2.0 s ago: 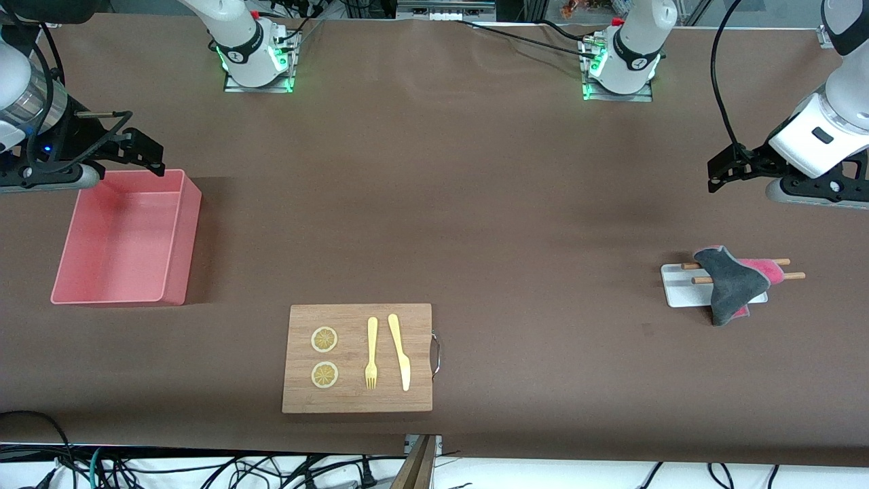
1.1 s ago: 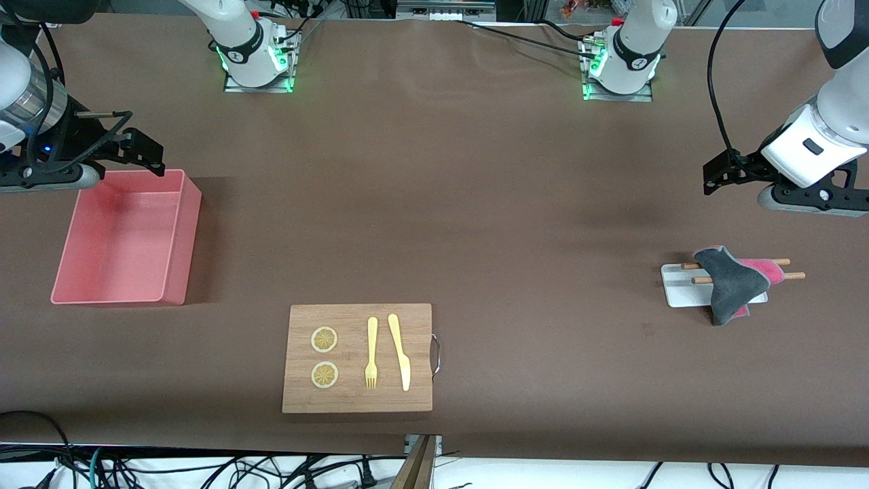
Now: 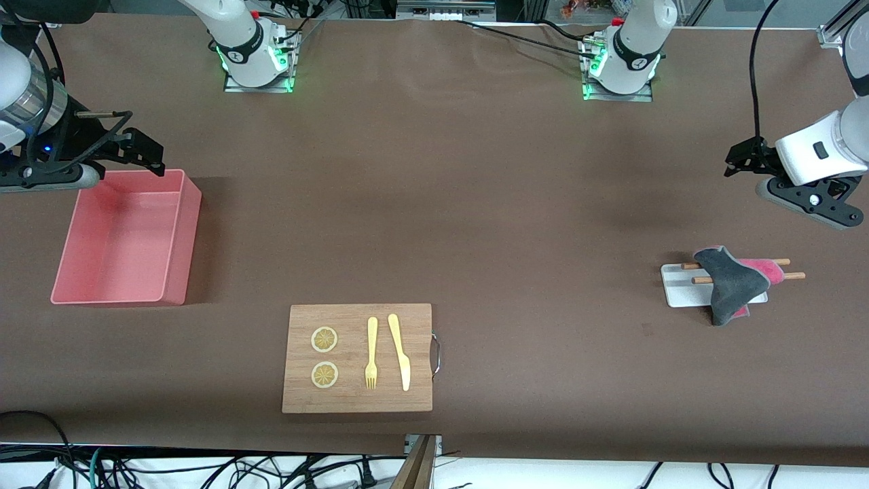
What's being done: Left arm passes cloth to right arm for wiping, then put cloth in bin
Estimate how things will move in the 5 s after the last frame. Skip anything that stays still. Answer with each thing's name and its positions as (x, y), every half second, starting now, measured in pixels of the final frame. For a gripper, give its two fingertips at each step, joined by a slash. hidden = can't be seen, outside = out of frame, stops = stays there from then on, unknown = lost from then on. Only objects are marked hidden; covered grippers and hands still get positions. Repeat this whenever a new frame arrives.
grey and pink cloth: (736, 283) (736, 283) (736, 283) (736, 283) (737, 284) (738, 285) (727, 269) (712, 247) (653, 214) (547, 188) (495, 192)
robot's left gripper: (730, 172)/(779, 194) (736, 191)/(768, 228) (720, 218)/(738, 256) (711, 222)/(723, 259) (711, 234)/(715, 253) (713, 244)/(713, 244) (717, 243)/(717, 244) (740, 211)/(741, 212) (697, 172)/(697, 173) (583, 143)/(583, 144) (509, 132)/(509, 133)
robot's right gripper: (106, 174)/(161, 172) (106, 174)/(161, 172) (106, 174)/(161, 172) (106, 174)/(161, 172) (106, 174)/(160, 172) (106, 174)/(160, 172) (106, 174)/(160, 172) (106, 175)/(160, 172) (101, 175)/(156, 173) (98, 171)/(154, 157) (172, 174)/(207, 132)

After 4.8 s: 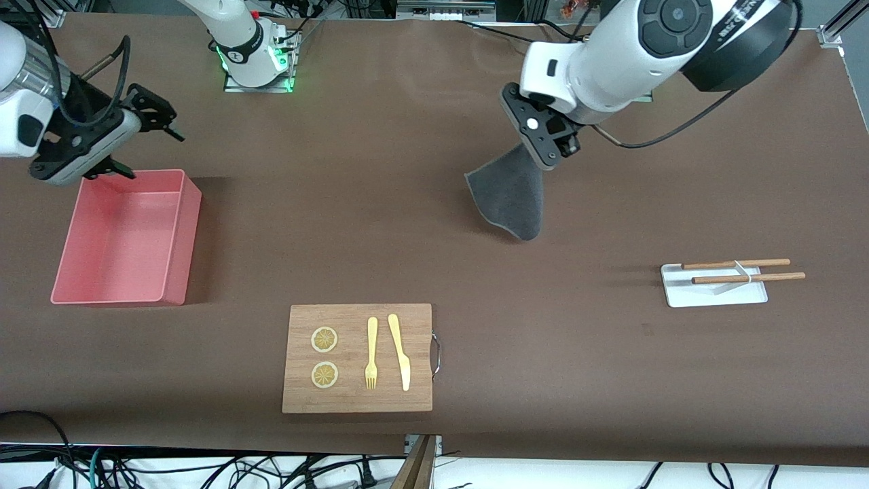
grey and pink cloth: (509, 193) (475, 190) (452, 185) (434, 169) (420, 159) (421, 160) (422, 160) (424, 159) (423, 156) (408, 156) (384, 159)
robot's left gripper: (534, 134)/(535, 135) (474, 143)/(475, 143) (452, 130)/(453, 131) (419, 109)/(420, 109) (418, 109)/(419, 109) (418, 109)/(418, 109) (418, 109)/(418, 109) (416, 107)/(417, 107) (415, 106)/(416, 107) (411, 105)/(420, 108) (396, 98)/(439, 110)
robot's right gripper: (132, 174)/(177, 140) (230, 187)/(251, 139) (314, 212)/(324, 164) (378, 211)/(384, 167) (393, 199)/(397, 157) (385, 187)/(387, 145) (396, 176)/(398, 133) (409, 177)/(411, 143) (413, 167)/(413, 165) (407, 172)/(407, 171) (381, 178)/(381, 177)

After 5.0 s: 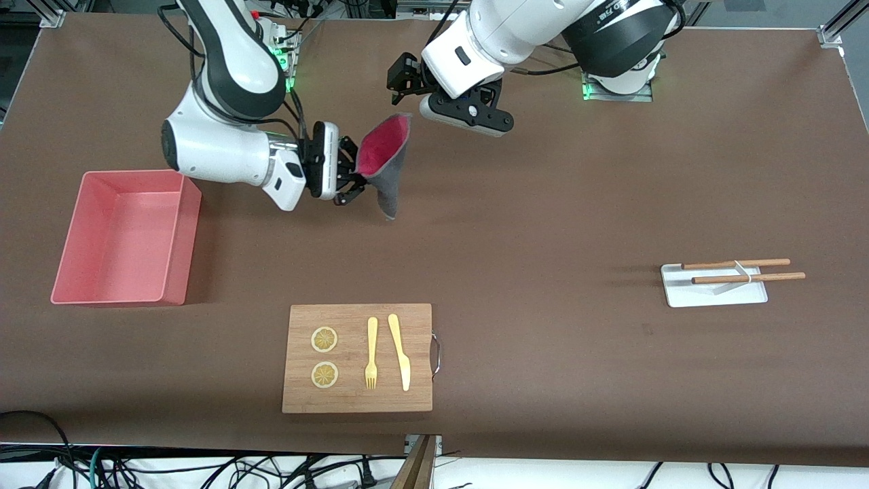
grey and pink cloth: (384, 159) (332, 192) (279, 226) (255, 247) (279, 247) (304, 246) (324, 246) (341, 245) (358, 245) (312, 250) (236, 257)
robot's left gripper: (396, 98)/(439, 110) (396, 98)/(445, 112) (458, 127)/(506, 136) (575, 159)/(628, 158) (681, 177)/(734, 179) (698, 183)/(753, 193) (709, 165)/(763, 175) (712, 163)/(767, 173) (707, 162)/(761, 173) stops
robot's right gripper: (381, 178)/(381, 177) (324, 195)/(324, 194) (257, 213)/(257, 212) (226, 231)/(226, 230) (252, 242)/(252, 241) (302, 238)/(303, 238) (359, 232)/(359, 232) (405, 222)/(405, 222) (372, 229)/(373, 228) (293, 236)/(293, 235) (220, 237)/(220, 237)

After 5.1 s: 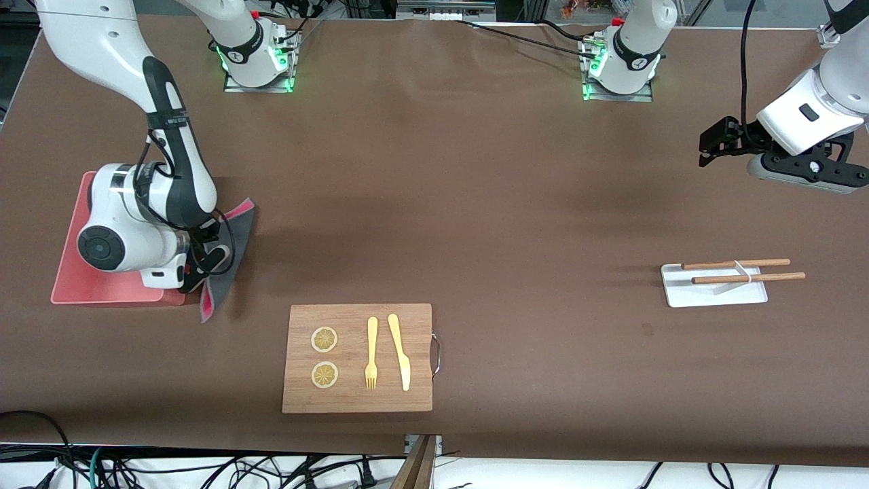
grey and pink cloth: (225, 258) (268, 264) (331, 267) (392, 250) (394, 243) (334, 246) (227, 234) (151, 222) (139, 224) (145, 231) (149, 236)
robot's right gripper: (213, 237)/(214, 237) (258, 238)/(258, 238) (326, 234)/(327, 234) (381, 215)/(382, 215) (380, 206)/(381, 206) (316, 210)/(317, 210) (196, 200)/(197, 199) (119, 189)/(119, 189) (102, 199)/(105, 197) (85, 210)/(116, 191) (81, 182)/(129, 167)

